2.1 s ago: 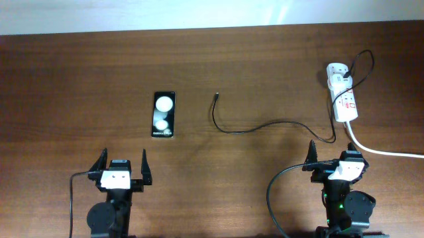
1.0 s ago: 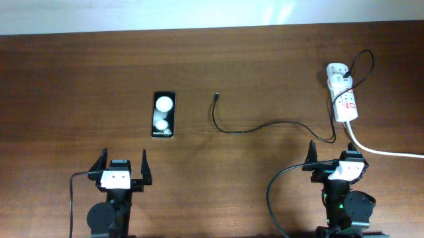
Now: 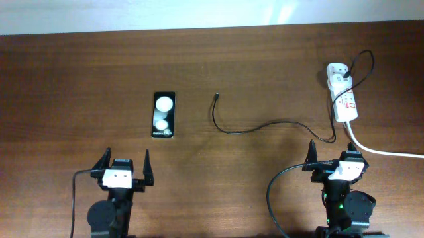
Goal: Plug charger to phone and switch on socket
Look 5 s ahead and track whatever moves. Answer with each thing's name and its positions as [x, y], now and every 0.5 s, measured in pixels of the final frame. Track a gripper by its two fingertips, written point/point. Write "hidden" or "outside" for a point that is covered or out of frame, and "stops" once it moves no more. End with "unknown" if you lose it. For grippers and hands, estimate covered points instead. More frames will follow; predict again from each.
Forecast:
robot's left gripper: [110, 150]/[146, 152] [115, 140]/[151, 145] [123, 100]/[157, 107] [138, 77]/[168, 81] [145, 83]/[173, 89] [137, 95]/[167, 97] [143, 103]/[173, 105] [148, 116]/[176, 117] stops

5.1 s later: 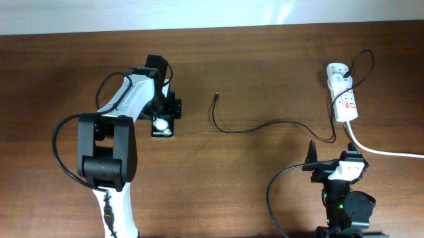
black smartphone: [164, 114] [164, 114] [164, 114] [164, 114] [164, 115] [167, 113] [171, 108] [176, 103] [184, 100] [195, 100] [203, 100]
robot's left gripper: [150, 118]/[176, 117] [152, 117]/[178, 117] [153, 117]/[176, 117] [154, 117]/[175, 117] [154, 117]/[175, 117] [153, 116]/[174, 116] [155, 111]/[176, 111] [163, 103]/[184, 101] [178, 104]/[197, 100] [189, 107]/[206, 98] [196, 108]/[210, 94]

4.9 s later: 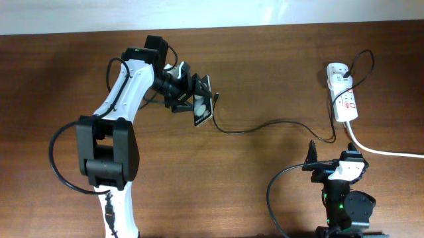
black smartphone: [203, 100] [205, 100] [208, 100] [208, 101] [205, 102] [202, 103] [200, 103] [193, 101] [188, 100] stops
robot's left gripper: [195, 108]/[210, 95] [199, 108]/[212, 92] [202, 108]/[214, 90] [204, 110]/[216, 91] [205, 112]/[216, 91] [195, 112]/[204, 90] [195, 112]/[204, 90] [186, 108]/[194, 85] stops

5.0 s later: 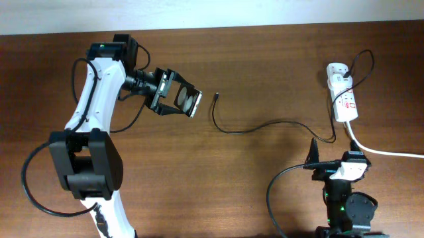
robot's left gripper: [184, 110]/[192, 87] [184, 110]/[192, 87] [184, 110]/[192, 87] [184, 111]/[192, 87] [183, 111]/[191, 88] [183, 112]/[191, 88] [182, 112]/[191, 89] [180, 113]/[189, 90] [182, 114]/[192, 92] [186, 115]/[196, 92] [189, 116]/[200, 94]
robot's right gripper: [314, 139]/[351, 141] [302, 143]/[336, 140] [308, 138]/[344, 134] [304, 124]/[339, 119] [295, 125]/[325, 118] [298, 119]/[323, 124] [296, 111]/[322, 121] [292, 108]/[315, 119] [292, 105]/[314, 118] [251, 106]/[273, 112] [226, 107]/[248, 111]

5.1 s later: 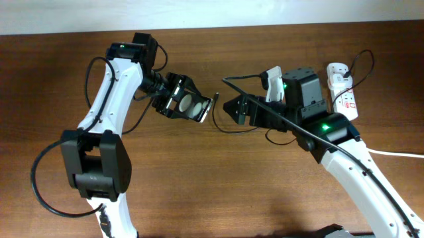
black smartphone: [193, 106] [197, 105] [199, 105] [199, 105] [199, 106] [199, 107] [200, 108] [201, 110] [213, 108] [230, 103] [240, 98]
robot's left gripper: [189, 117]/[199, 95] [191, 117]/[202, 96] [195, 116]/[206, 95] [195, 116]/[206, 95] [195, 116]/[206, 95] [196, 117]/[208, 96] [197, 117]/[208, 96] [199, 118]/[210, 97] [205, 105]/[205, 105] [205, 104]/[207, 100] [207, 100]/[218, 88]
robot's right gripper: [225, 107]/[247, 111] [225, 104]/[247, 110] [213, 111]/[234, 118] [205, 108]/[225, 113] [205, 106]/[219, 110] [206, 105]/[216, 108] [207, 106]/[215, 108] [208, 107]/[212, 108] [209, 110]/[209, 110] [240, 102]/[240, 102] [249, 96]/[249, 96]

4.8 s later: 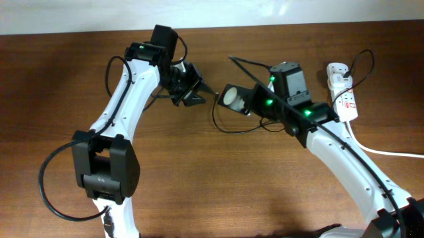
black smartphone: [240, 100] [240, 94] [239, 90] [243, 68] [236, 60] [231, 56] [226, 52] [223, 50] [219, 50] [196, 58] [173, 66]
robot's left gripper: [206, 100]/[213, 92] [208, 99]/[220, 87] [211, 97]/[224, 84] [216, 83]/[226, 71] [222, 65]/[229, 52] [223, 57]/[228, 45] [224, 54]/[226, 49] [225, 52]/[225, 50] [219, 49]/[219, 48] [184, 57]/[184, 56] [171, 66]/[172, 65]
robot's right gripper: [247, 97]/[247, 97] [247, 93]/[247, 93] [246, 91]/[246, 91] [257, 66]/[257, 66] [249, 61]/[249, 61] [240, 58]/[240, 59] [234, 57]/[234, 58] [234, 57]/[234, 58] [234, 56]/[233, 71] [239, 71]/[251, 85] [232, 85]/[249, 92]

